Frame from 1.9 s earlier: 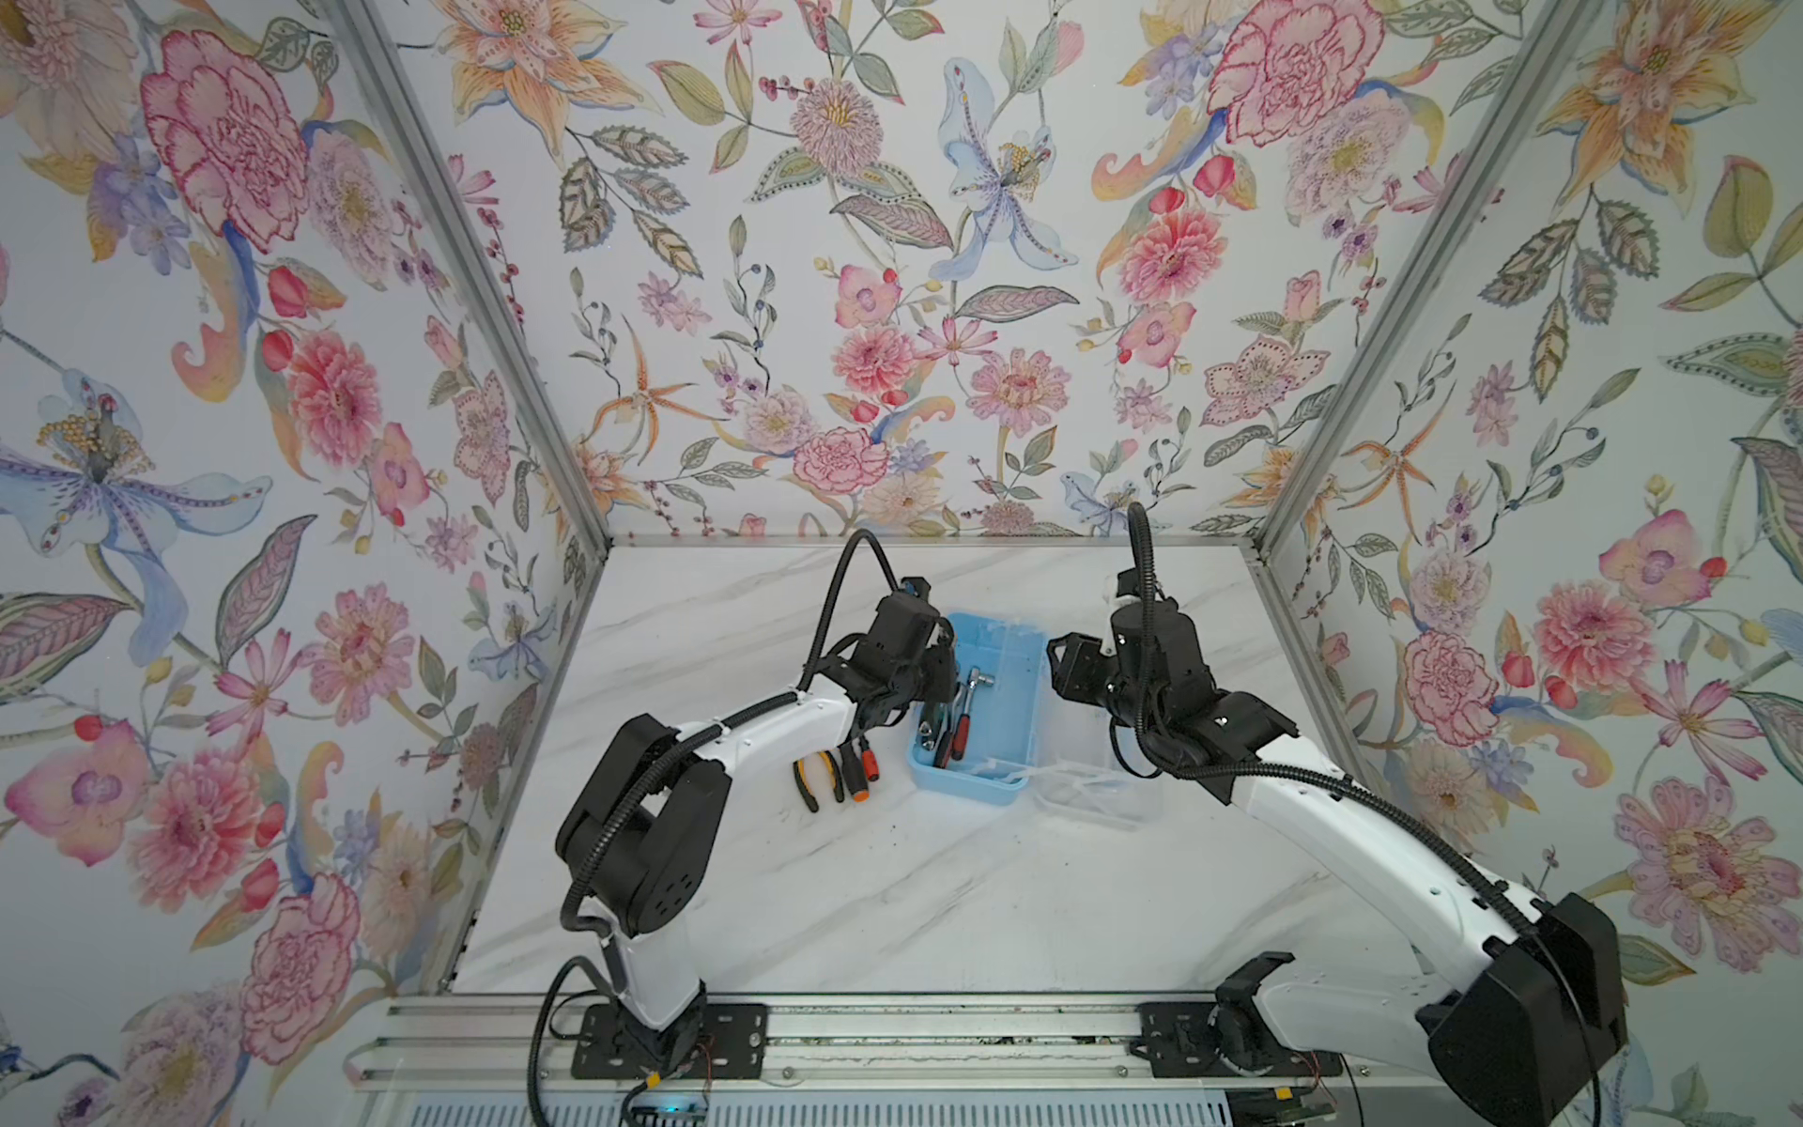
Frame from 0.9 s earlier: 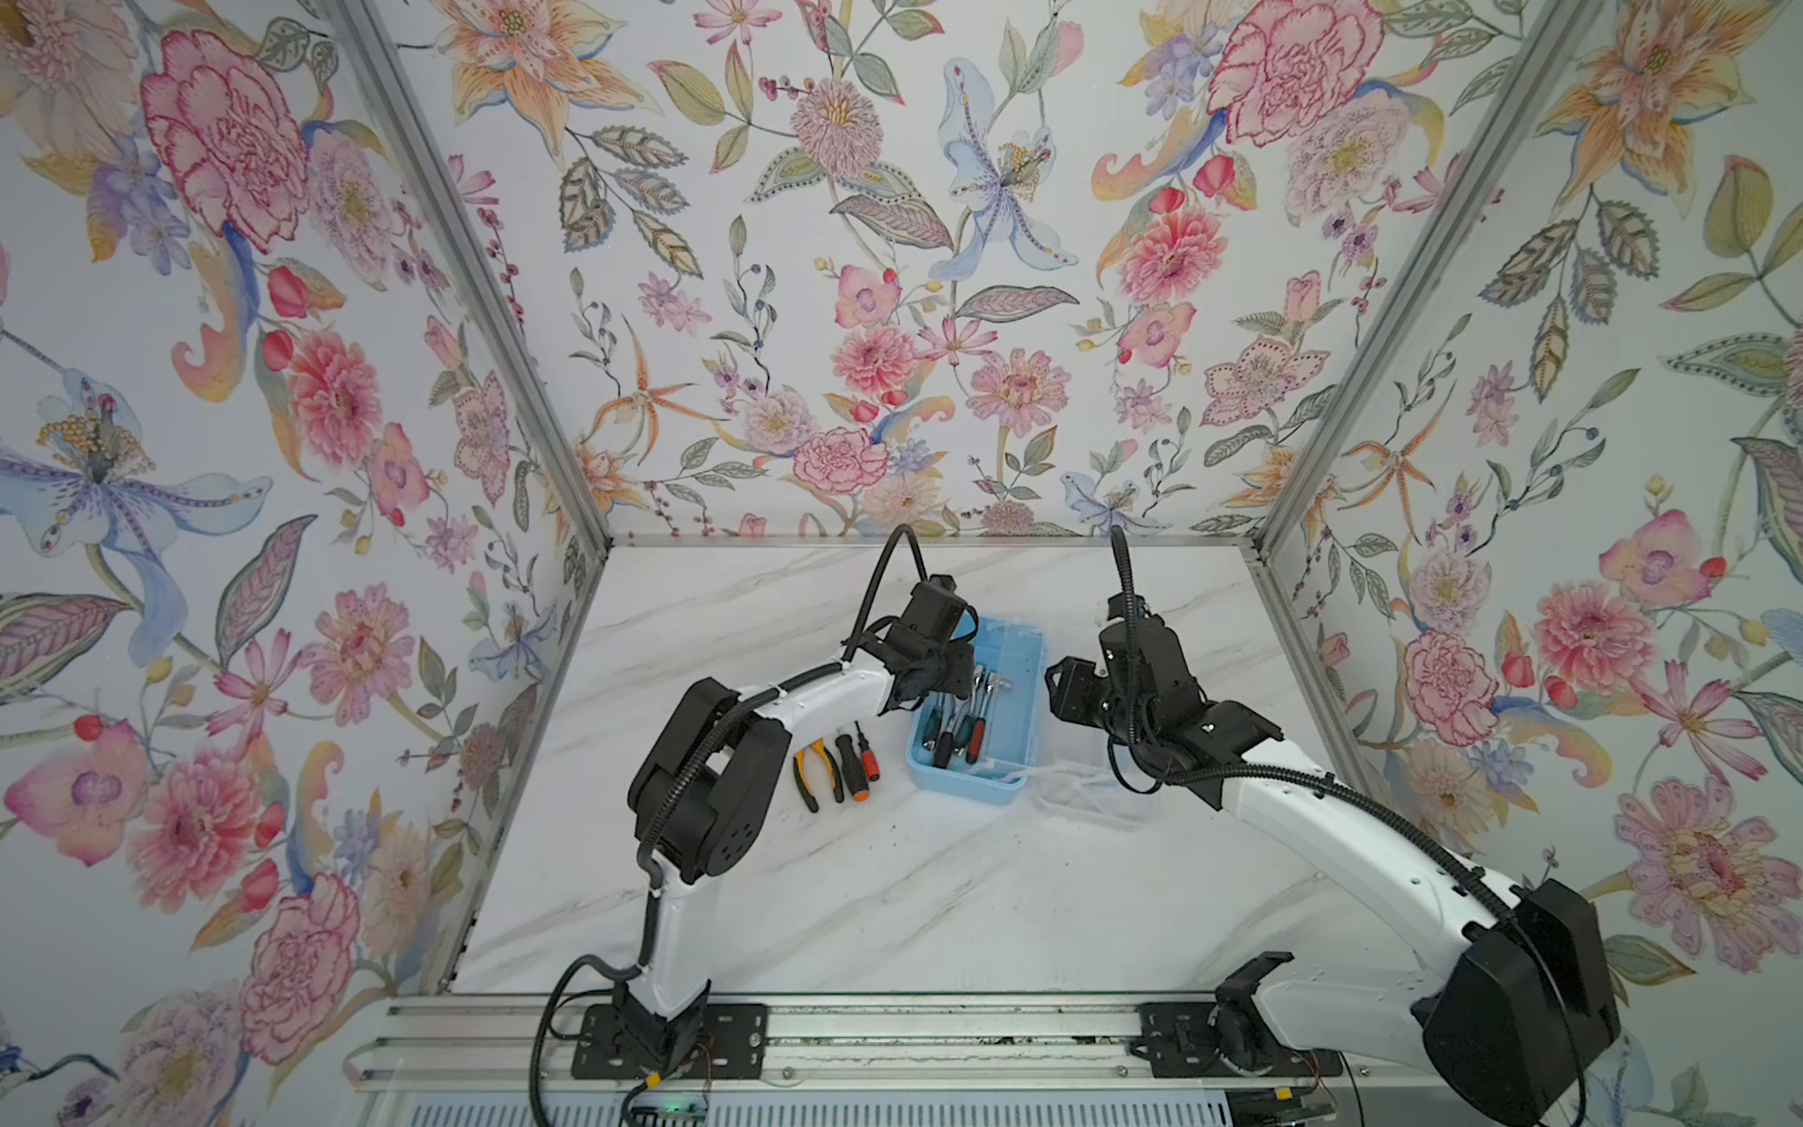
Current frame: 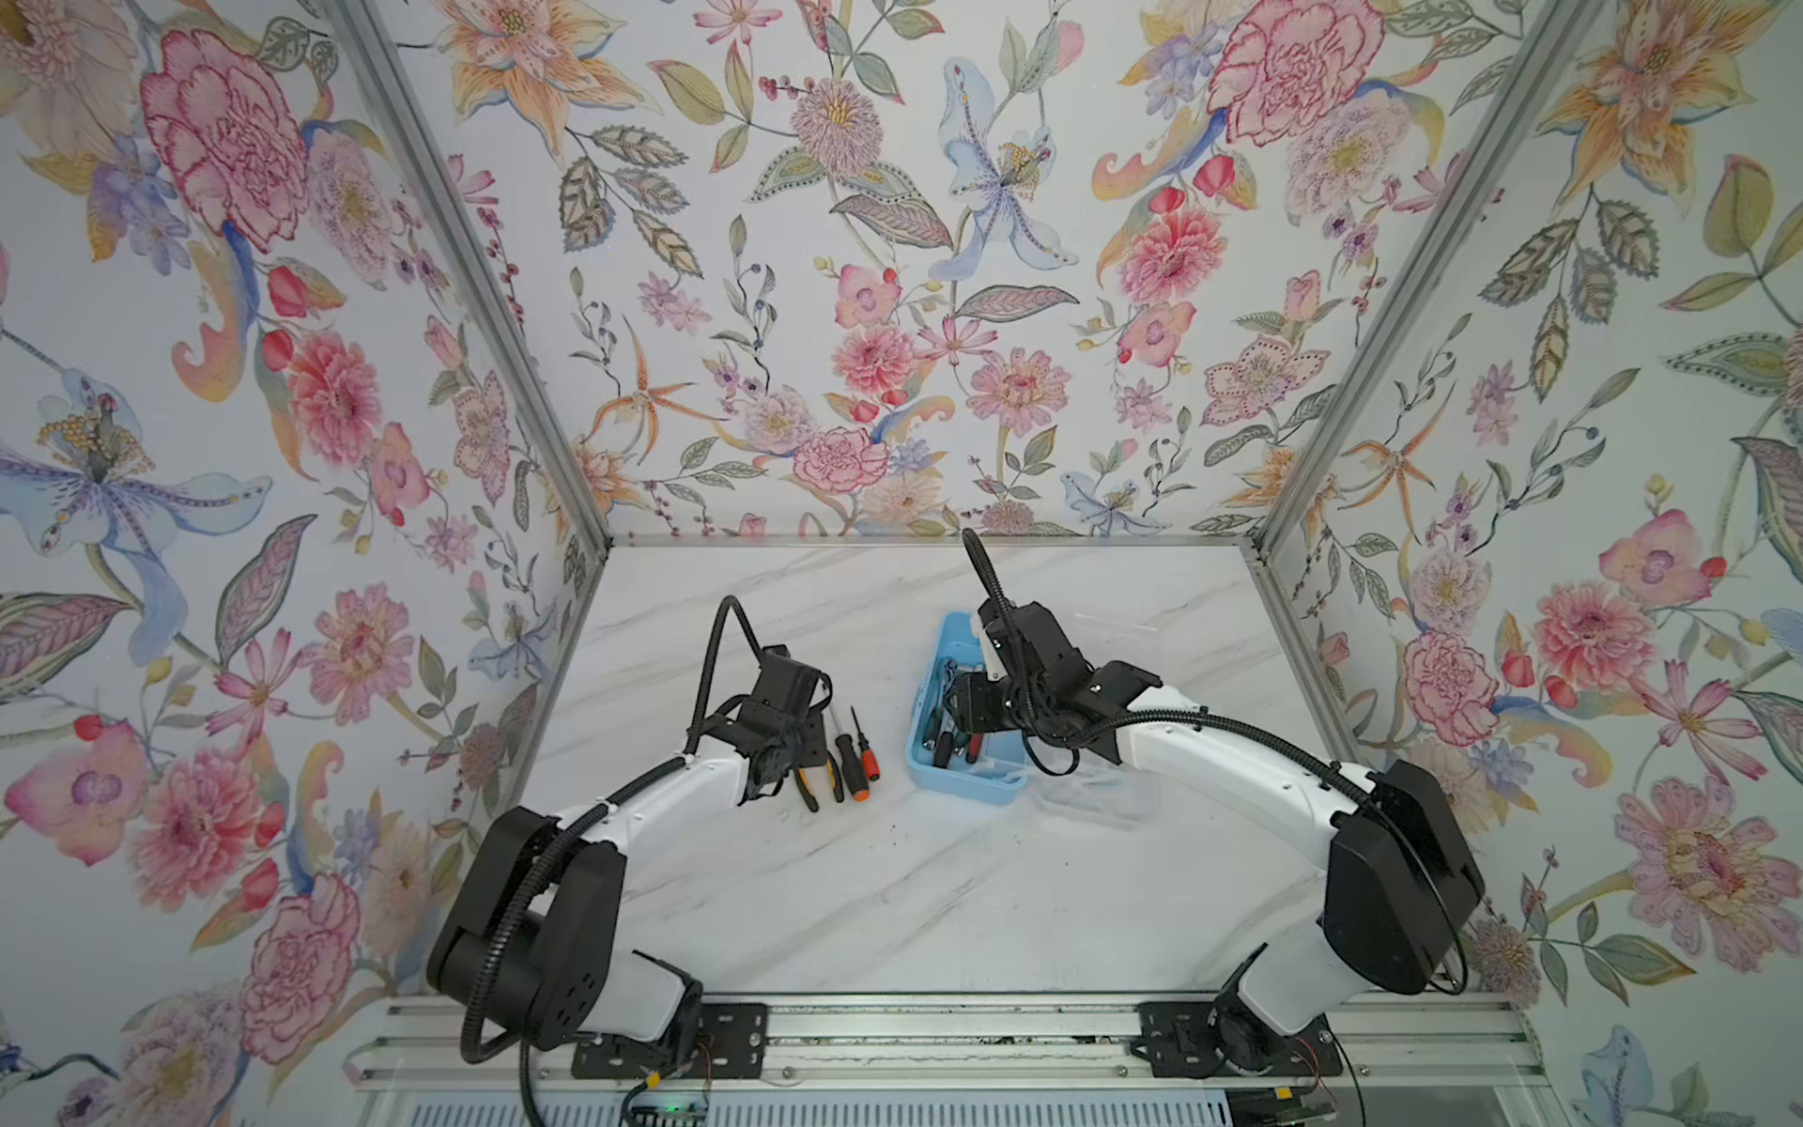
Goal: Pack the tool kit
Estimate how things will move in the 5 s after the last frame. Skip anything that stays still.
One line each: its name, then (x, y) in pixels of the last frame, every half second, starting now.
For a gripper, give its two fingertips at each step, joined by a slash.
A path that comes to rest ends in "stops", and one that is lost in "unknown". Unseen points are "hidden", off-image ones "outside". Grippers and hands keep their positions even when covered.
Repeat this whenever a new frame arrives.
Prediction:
yellow and black pliers: (811, 761) (811, 761) (809, 761) (844, 701) (930, 663) (1007, 679) (1025, 692) stops
robot's left gripper: (785, 739)/(811, 736) (784, 765)/(808, 762) (795, 771)/(805, 769) (787, 761)/(796, 760) (924, 643)/(933, 644) (994, 684)/(1003, 686) (1007, 696)/(1016, 698) (1009, 700)/(1018, 701) (976, 673)/(1000, 677) (849, 714)/(885, 713) (828, 733)/(860, 730)
robot's right gripper: (945, 700)/(979, 698) (940, 700)/(975, 697) (941, 700)/(975, 697) (950, 694)/(985, 693) (1065, 649)/(1100, 659) (1089, 675)/(1124, 686) (1095, 689)/(1129, 701) (1097, 697)/(1131, 709) (1083, 690)/(1117, 702) (957, 684)/(997, 681) (954, 693)/(993, 689)

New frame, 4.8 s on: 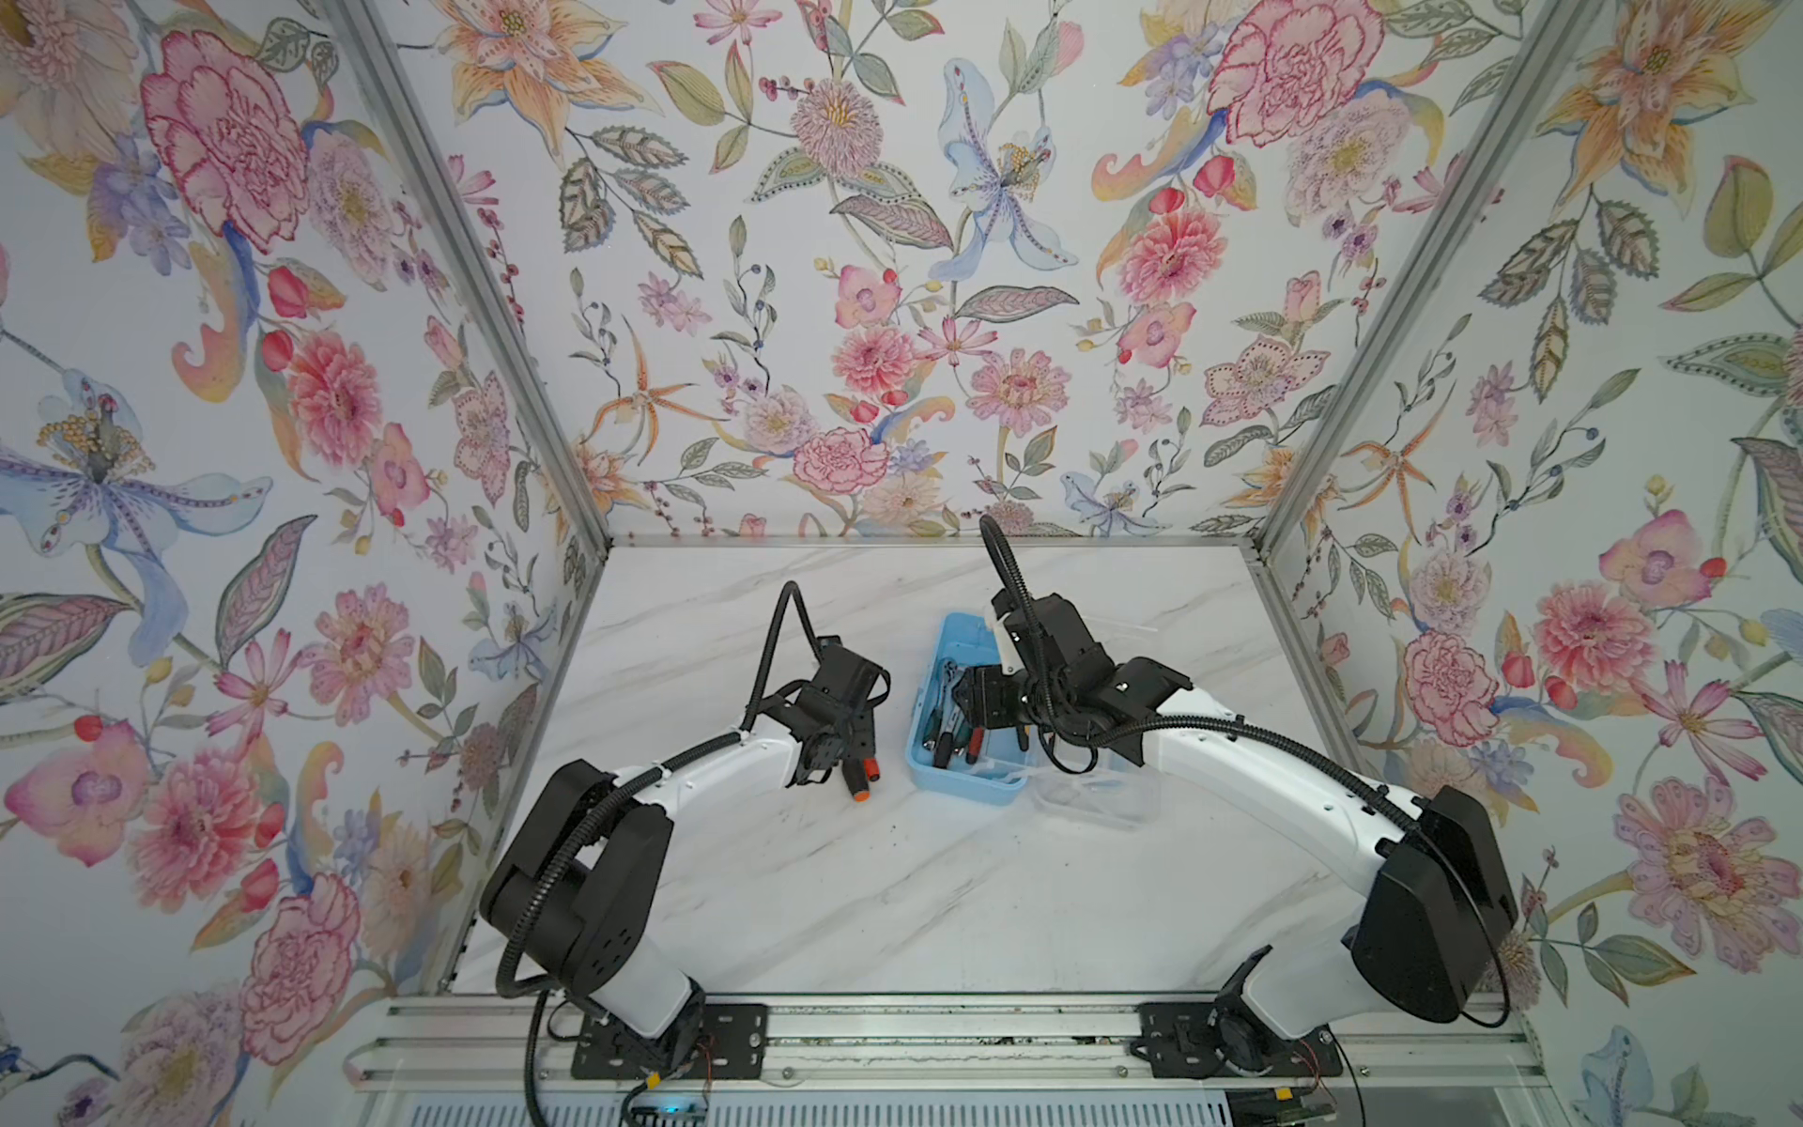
large black and orange screwdriver: (848, 752) (847, 752) (841, 749) (845, 725) (903, 671) (990, 646) (1053, 676) (1076, 691) (1084, 700) stops
robot's left gripper: (827, 730)/(863, 727) (827, 744)/(854, 742) (832, 745)/(848, 744) (828, 733)/(845, 731) (852, 652)/(869, 649) (1010, 633)/(1027, 634) (1063, 663)/(1079, 663) (1075, 687)/(1091, 686) (1080, 695)/(1096, 693) (1069, 679)/(1104, 678) (867, 634)/(909, 632)
robot's right gripper: (954, 693)/(994, 689) (955, 693)/(994, 689) (965, 703)/(1003, 700) (964, 693)/(1002, 691) (1009, 656)/(1047, 659) (1123, 650)/(1159, 664) (1119, 661)/(1155, 675) (1116, 671)/(1152, 684) (1116, 675)/(1152, 689) (1114, 674)/(1152, 689) (1023, 654)/(1063, 655)

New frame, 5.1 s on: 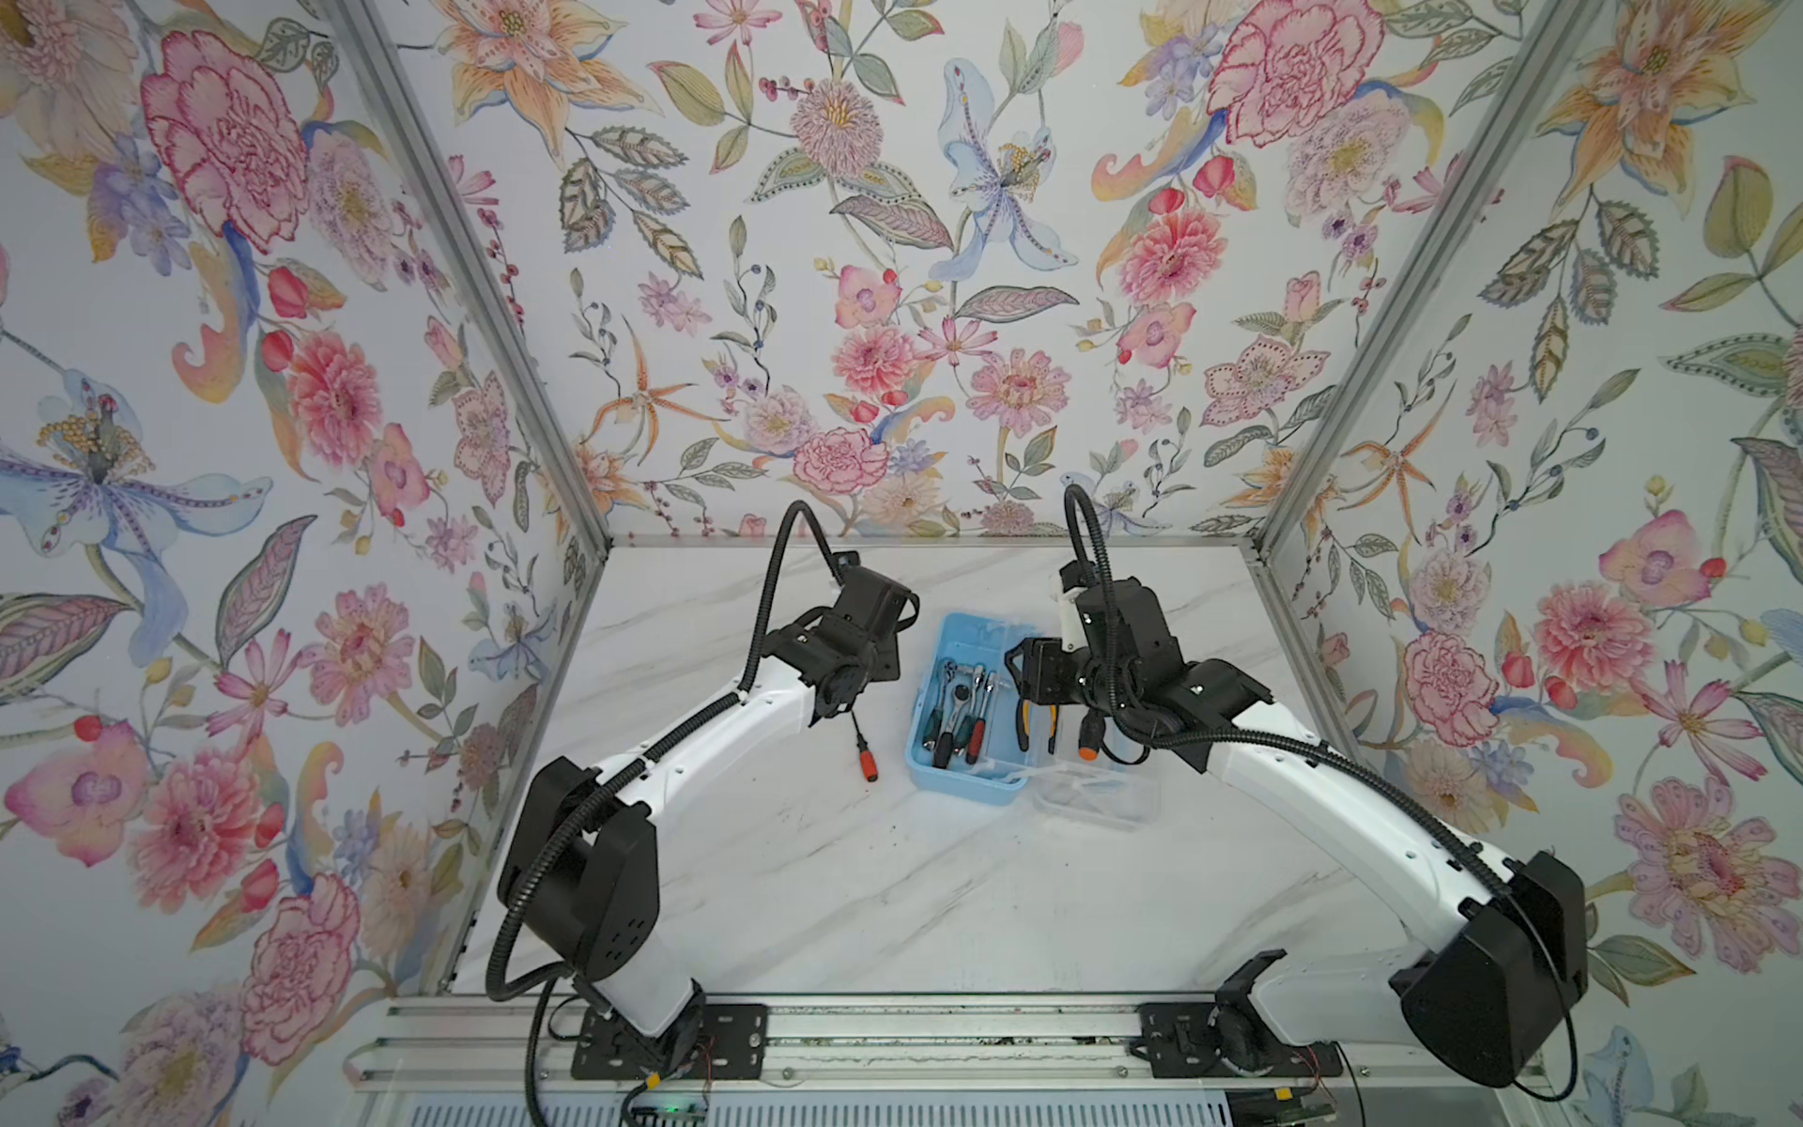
small orange screwdriver: (865, 749) (865, 749) hidden hidden hidden (1085, 597) (1109, 627) (1131, 676) (1134, 704) (1138, 720) (1138, 721)
robot's left gripper: (844, 648)/(885, 645) (830, 734)/(865, 731) (853, 751)/(883, 749) (859, 765)/(880, 764) (861, 764)/(873, 763) (984, 600)/(999, 600) (1108, 676)/(1122, 678) (1121, 713)/(1134, 713) (1128, 722)/(1144, 722) (1091, 697)/(1121, 699) (883, 593)/(914, 593)
robot's right gripper: (1007, 658)/(1047, 657) (990, 680)/(1029, 677) (988, 680)/(1026, 677) (995, 682)/(1034, 681) (999, 680)/(1037, 680) (1121, 632)/(1161, 643) (1159, 650)/(1199, 665) (1158, 674)/(1196, 689) (1157, 682)/(1195, 697) (1163, 681)/(1204, 697) (1167, 727)/(1208, 750)

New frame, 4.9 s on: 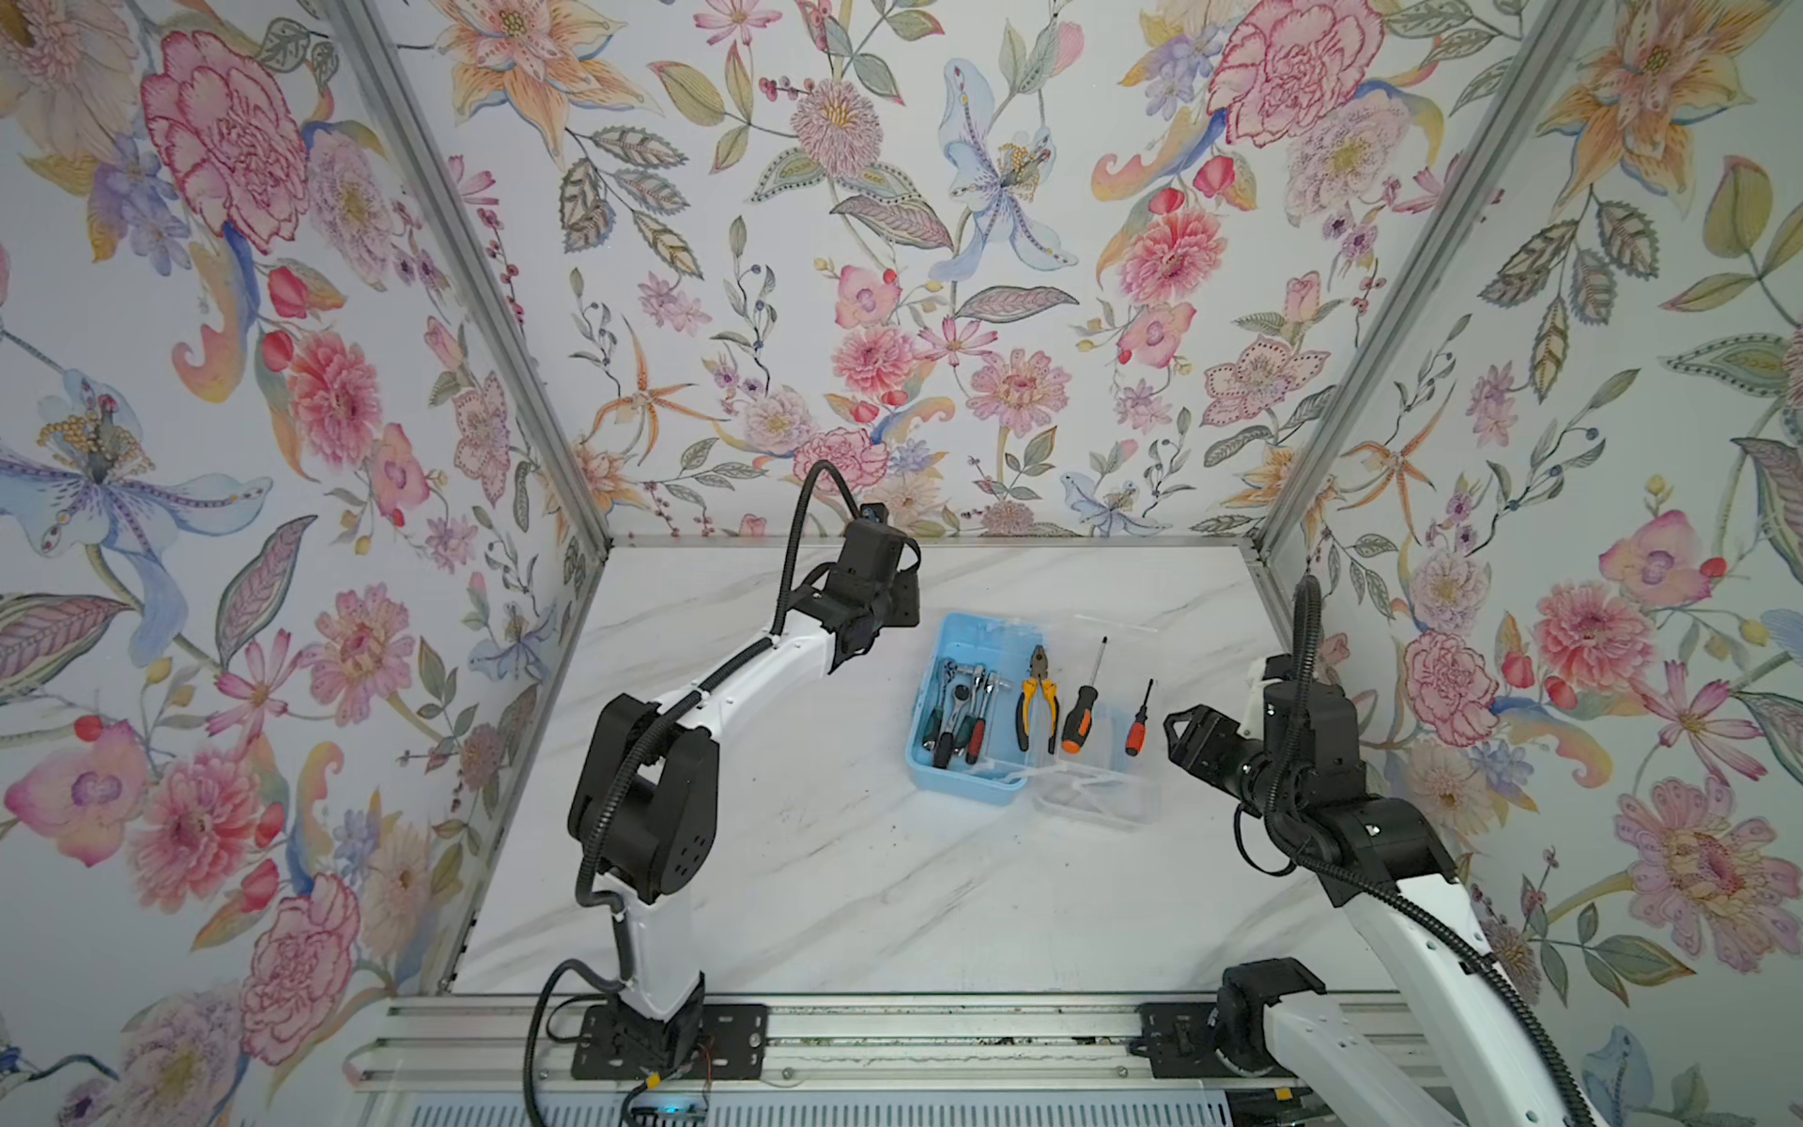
black-handled ratchet wrench: (949, 724) (949, 724) (949, 724) (949, 724) (933, 729) (909, 735) stops
yellow and black pliers: (1037, 699) (1037, 699) (1037, 699) (1037, 699) (1017, 693) (990, 684) (986, 682) (985, 681) (983, 679) (976, 678) (954, 674)
large black and orange screwdriver: (1085, 704) (1085, 704) (1085, 704) (1085, 704) (1063, 692) (1033, 676) (1031, 673) (1031, 673) (1027, 670) (1015, 667) (978, 663)
small orange screwdriver: (1138, 721) (1138, 721) (1138, 721) (1138, 721) (1120, 703) (1090, 678) (1071, 676) (1071, 676) (1069, 676) (1058, 671) (1022, 663)
blue toolbox with clear lid: (1034, 716) (1034, 716) (1034, 716) (1034, 716) (1015, 710) (988, 701) (986, 699) (985, 698) (983, 695) (979, 692) (969, 688)
robot's left gripper: (882, 591)/(914, 590) (915, 587)/(943, 590) (920, 623)/(945, 627) (940, 617)/(949, 618) (935, 621)/(941, 621) (866, 632)/(872, 631) stops
robot's right gripper: (1168, 720)/(1210, 742) (1166, 773)/(1210, 800) (1167, 782)/(1210, 809) (1164, 787)/(1206, 813) (1158, 780)/(1199, 806) (1146, 767)/(1173, 786) (1124, 740)/(1144, 755) (1112, 744)/(1126, 752) (1103, 746)/(1105, 747) (1118, 725)/(1121, 726) (1084, 672)/(1089, 672)

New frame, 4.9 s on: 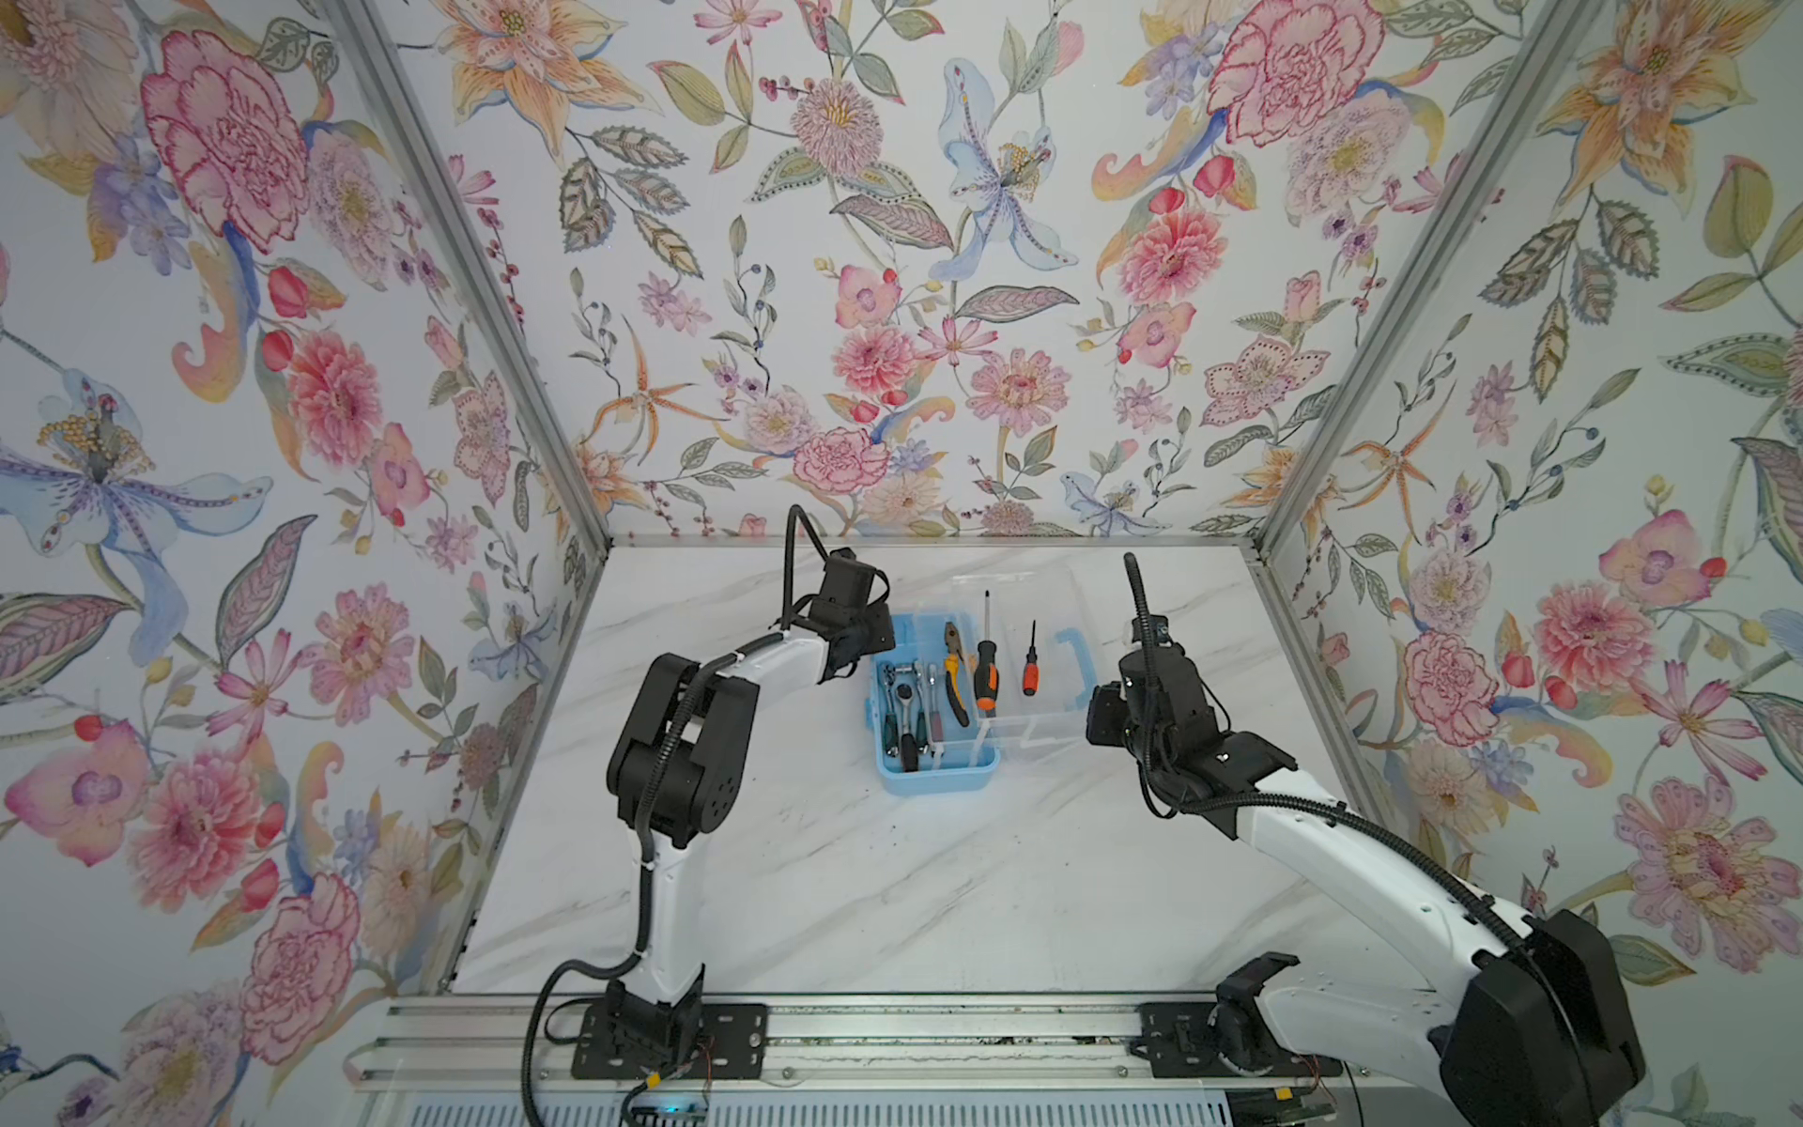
large black and orange screwdriver: (986, 662) (946, 667) (930, 679) (933, 699) (938, 704) (938, 704) (938, 704) (949, 702) stops
small orange screwdriver: (1031, 662) (984, 664) (958, 676) hidden (927, 716) (927, 716) (927, 716) (938, 716) stops
blue toolbox with clear lid: (975, 687) (947, 690) (935, 693) (935, 699) (941, 702) (941, 702) (941, 702) (952, 702) stops
robot's left gripper: (875, 628)/(881, 627) (874, 629)/(880, 627) (876, 628)/(882, 627) (876, 633)/(885, 631) (843, 646)/(885, 637) (804, 700)/(865, 690) (806, 751)/(868, 754) (853, 756)/(912, 773) (847, 731)/(907, 741) (854, 718)/(910, 727) (854, 709)/(907, 718)
robot's right gripper: (1102, 690)/(1106, 691) (1017, 654)/(1024, 653) (960, 673)/(974, 669) (920, 687)/(947, 678) (962, 644)/(990, 641) (924, 631)/(949, 629) (905, 650)/(928, 649) (922, 656)/(944, 655) stops

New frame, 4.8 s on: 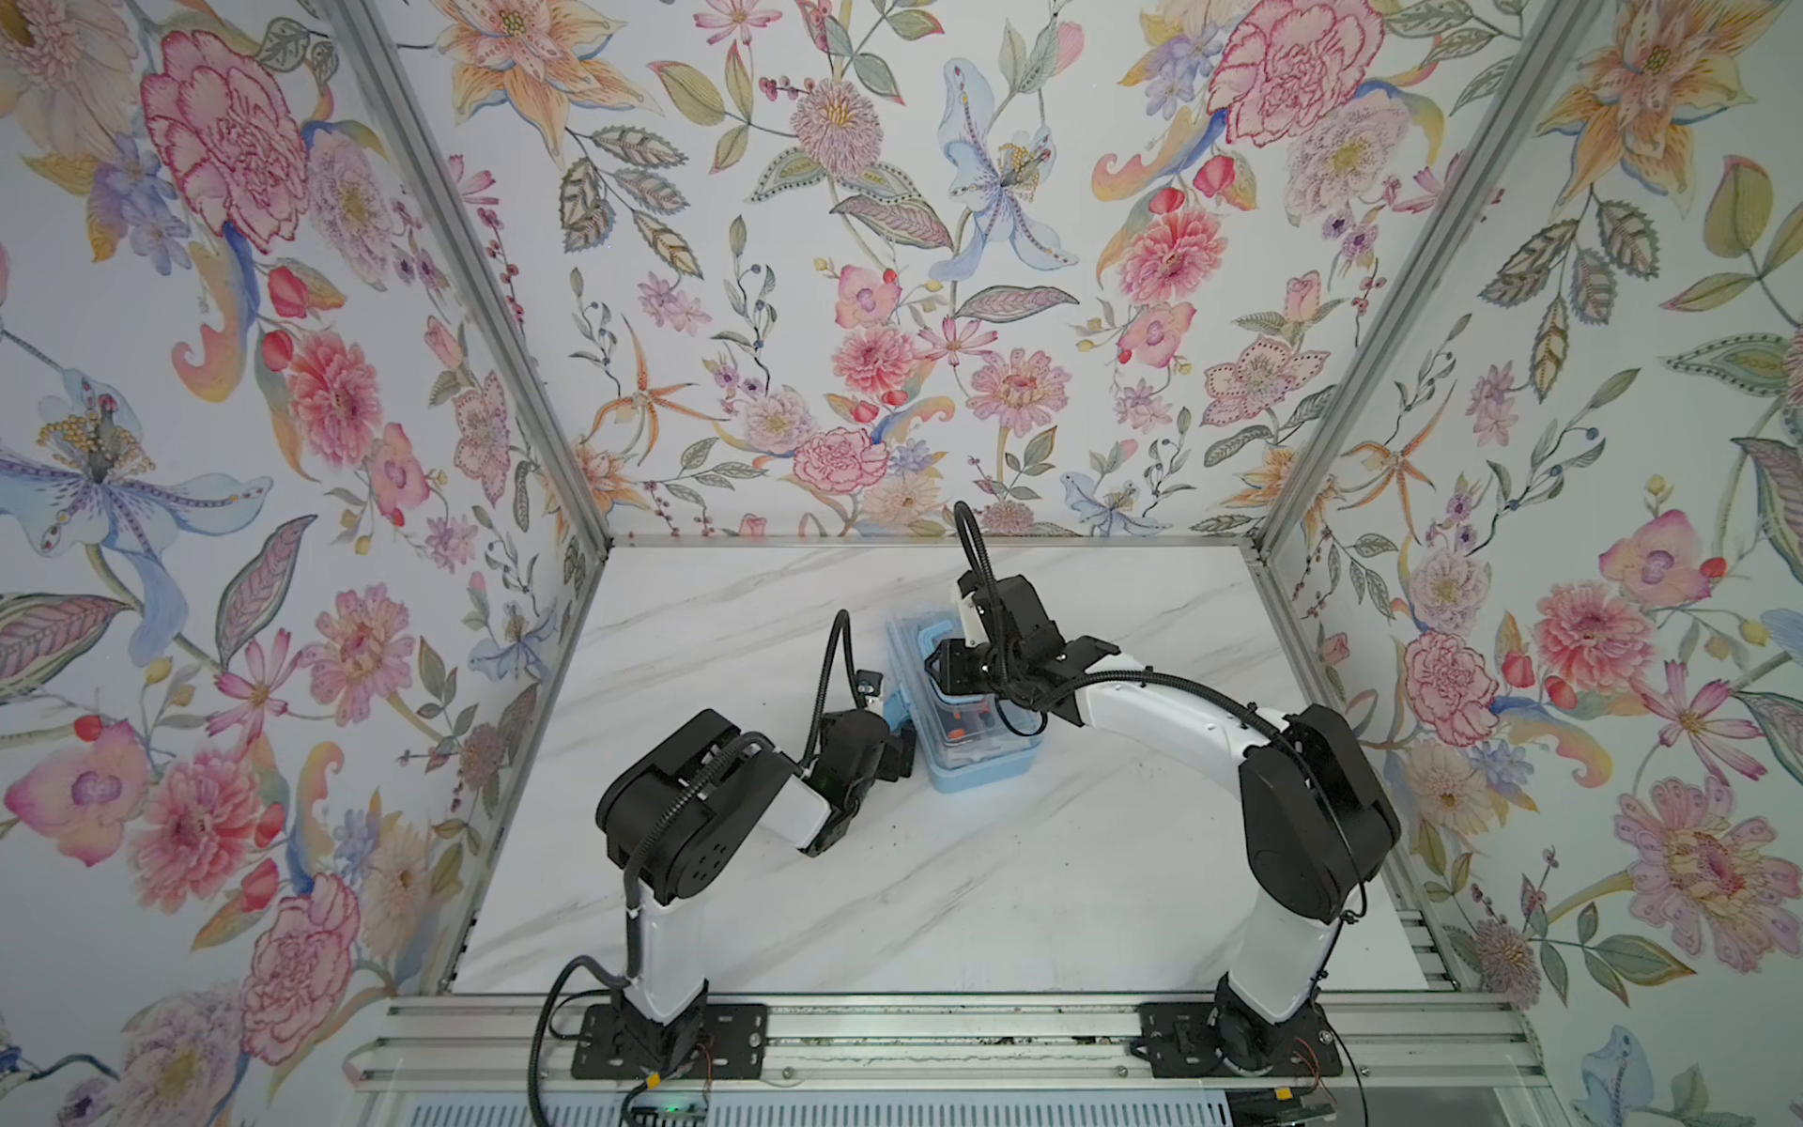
robot's left gripper: (855, 716)/(909, 725) (846, 702)/(900, 711) (840, 693)/(893, 700) (846, 694)/(896, 699) (851, 695)/(897, 695) (861, 685)/(905, 681) (891, 697)/(913, 695) (890, 702)/(908, 700) (891, 701)/(900, 700) (899, 689)/(908, 688) (895, 685)/(910, 684)

